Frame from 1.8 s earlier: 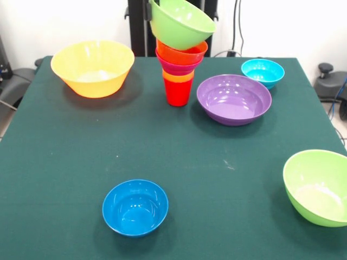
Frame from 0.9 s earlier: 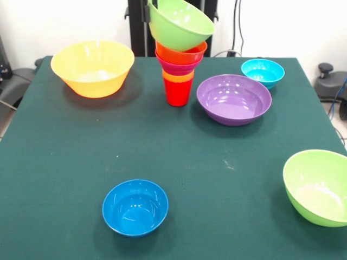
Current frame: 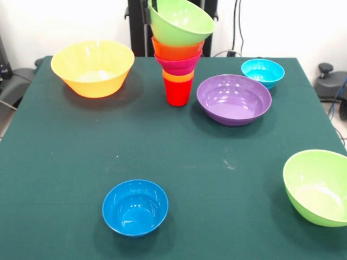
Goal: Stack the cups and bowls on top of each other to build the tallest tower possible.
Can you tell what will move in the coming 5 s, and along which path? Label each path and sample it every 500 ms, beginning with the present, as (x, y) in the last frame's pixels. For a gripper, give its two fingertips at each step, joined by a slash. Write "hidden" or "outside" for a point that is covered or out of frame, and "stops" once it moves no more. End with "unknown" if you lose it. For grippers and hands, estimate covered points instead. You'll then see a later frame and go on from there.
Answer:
light green bowl: (180, 21) (188, 20) (193, 21) (199, 22) (198, 28) (192, 31) (186, 32) stops
gripper: (154, 23)/(154, 23) (162, 22)/(162, 22) (169, 22)/(169, 22) (175, 23)/(175, 23) (176, 30)/(176, 30) (166, 36)/(166, 36) (160, 36)/(160, 36) (158, 36)/(158, 36) stops

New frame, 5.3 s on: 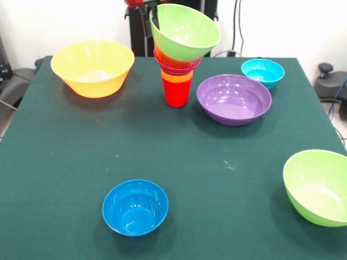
gripper: (156, 35)/(156, 35) (155, 35)/(155, 35) (153, 35)/(153, 35) (152, 35)/(152, 35) (152, 35)/(152, 35) (152, 35)/(152, 35) (152, 35)/(152, 35) (154, 35)/(154, 35) (156, 36)/(156, 36) (155, 36)/(155, 36) (165, 33)/(147, 37)

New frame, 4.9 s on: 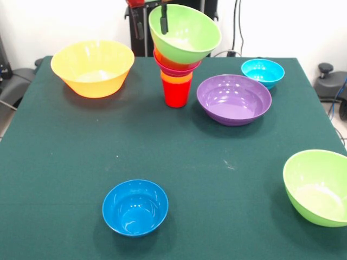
gripper: (163, 34)/(148, 37) (166, 32)/(148, 36) (167, 31)/(149, 35) (165, 27)/(147, 30) (177, 21)/(158, 25) (197, 31)/(178, 35) (196, 39)/(176, 42) (186, 40)/(164, 42) (191, 54)/(169, 57) (197, 64)/(176, 68) (199, 67)/(178, 71)

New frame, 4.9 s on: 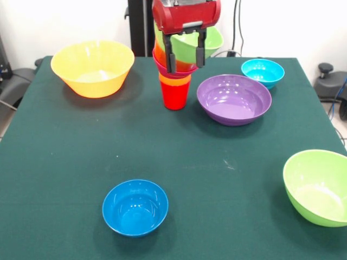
gripper: (199, 67)/(178, 71) (202, 67)/(181, 71) (206, 64)/(186, 69) (210, 62)/(190, 67) (208, 56)/(188, 61) (190, 30)/(168, 33) (172, 13)/(149, 14) (154, 7)/(131, 6) (146, 7)/(124, 7) (135, 9)/(113, 9) (129, 16)/(108, 16)

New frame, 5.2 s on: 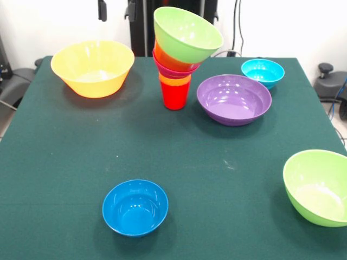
gripper: (131, 20)/(110, 20) (132, 22)/(111, 21) (133, 28)/(112, 28) (131, 34)/(110, 35) (129, 30)/(108, 30) (132, 25)/(111, 25) (134, 27)/(112, 27) (137, 34)/(116, 34) (136, 36)/(115, 37) (128, 36)/(107, 36) (119, 41)/(99, 42)

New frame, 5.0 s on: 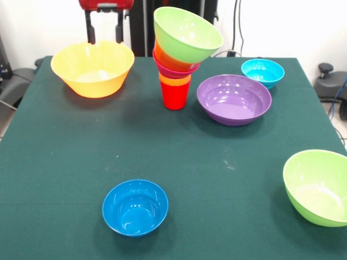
gripper: (120, 39)/(100, 40) (119, 54)/(100, 56) (128, 66)/(109, 69) (131, 72)/(112, 75) (127, 75)/(109, 78) (107, 65)/(89, 67) (98, 60)/(79, 62) (99, 65)/(81, 67) (97, 70)/(79, 73) (99, 70)/(81, 73) (82, 46)/(62, 48)

